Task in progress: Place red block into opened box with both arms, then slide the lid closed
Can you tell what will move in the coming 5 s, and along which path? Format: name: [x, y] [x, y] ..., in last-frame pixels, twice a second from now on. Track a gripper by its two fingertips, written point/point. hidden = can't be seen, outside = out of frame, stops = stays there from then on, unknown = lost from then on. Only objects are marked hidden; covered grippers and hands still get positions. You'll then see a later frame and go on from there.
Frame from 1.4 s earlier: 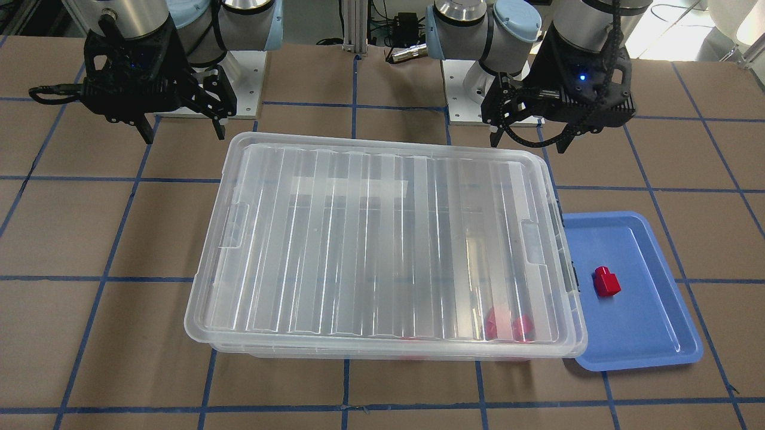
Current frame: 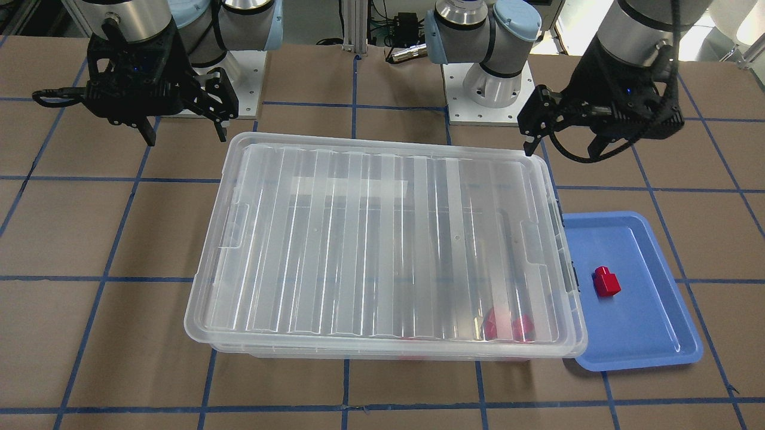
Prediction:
red block: [606, 282] [606, 282] [606, 282] [607, 282] [609, 283] [611, 284] [615, 275] [620, 263] [624, 251] [576, 244] [518, 240]
clear ribbed plastic lid: [386, 241] [386, 241] [386, 241] [384, 241] [375, 242] [366, 242] [352, 242] [335, 242] [318, 242] [295, 242] [272, 241]
robot's left gripper: [602, 166]/[545, 164] [649, 203]/[597, 199] [657, 254]/[613, 249] [642, 278]/[603, 277] [626, 279]/[590, 281] [616, 282]/[595, 284] [631, 285]/[616, 285] [654, 264]/[638, 264] [635, 248]/[617, 248] [575, 236]/[556, 237] [522, 233]/[504, 234]
robot's right gripper: [220, 150]/[156, 153] [219, 214]/[162, 215] [222, 231]/[168, 231] [214, 231]/[159, 231] [208, 232]/[152, 232] [196, 234]/[141, 232] [200, 234]/[146, 232] [196, 233]/[142, 231] [160, 234]/[106, 231] [121, 233]/[65, 229] [106, 232]/[50, 227]

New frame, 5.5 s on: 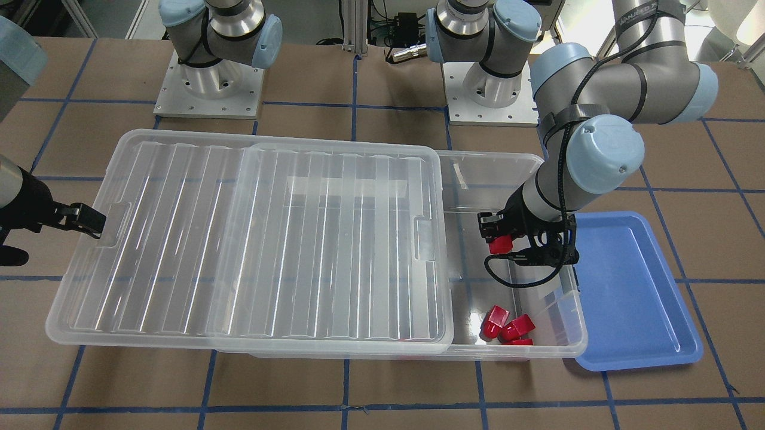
red block: [501, 245] [491, 247] [481, 250] [471, 252] stops
clear ribbed plastic lid: [264, 241] [264, 241] [264, 241] [264, 241] [264, 241] [264, 241] [264, 241] [264, 241] [264, 241] [275, 241] [295, 242]
robot's left gripper: [504, 238]/[487, 238] [489, 243]/[473, 243] [487, 247]/[465, 247] [518, 242]/[474, 243] [545, 199]/[493, 198] [547, 156]/[490, 152] [565, 153]/[506, 147] [560, 153]/[502, 147] stops
robot's right gripper: [98, 232]/[43, 226] [110, 237]/[51, 233] [165, 209]/[102, 207] [222, 178]/[160, 175] [230, 162]/[169, 160] [227, 149]/[165, 147] [222, 145]/[159, 143] [135, 161]/[72, 160] [64, 209]/[3, 208] [87, 221]/[31, 222] [118, 224]/[63, 226]

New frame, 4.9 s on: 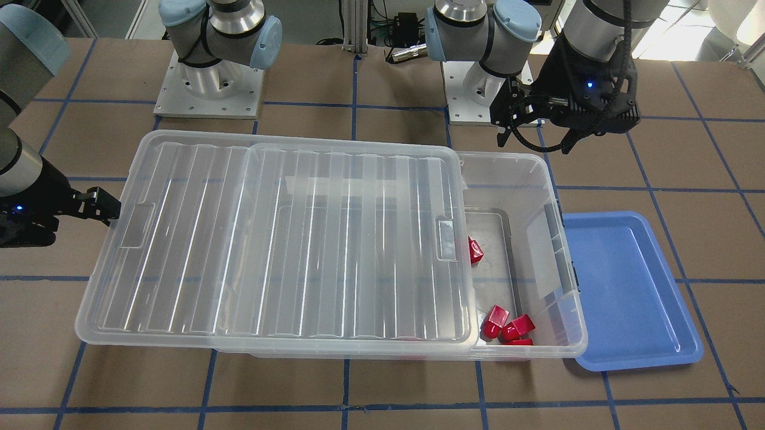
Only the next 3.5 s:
clear ribbed plastic lid: [288, 241] [345, 243] [368, 244] [378, 244] stops
robot's right gripper: [113, 223]/[58, 225] [169, 230]/[115, 234] [197, 232]/[144, 237] [184, 221]/[125, 225] [205, 152]/[141, 150] [217, 142]/[152, 140] stops

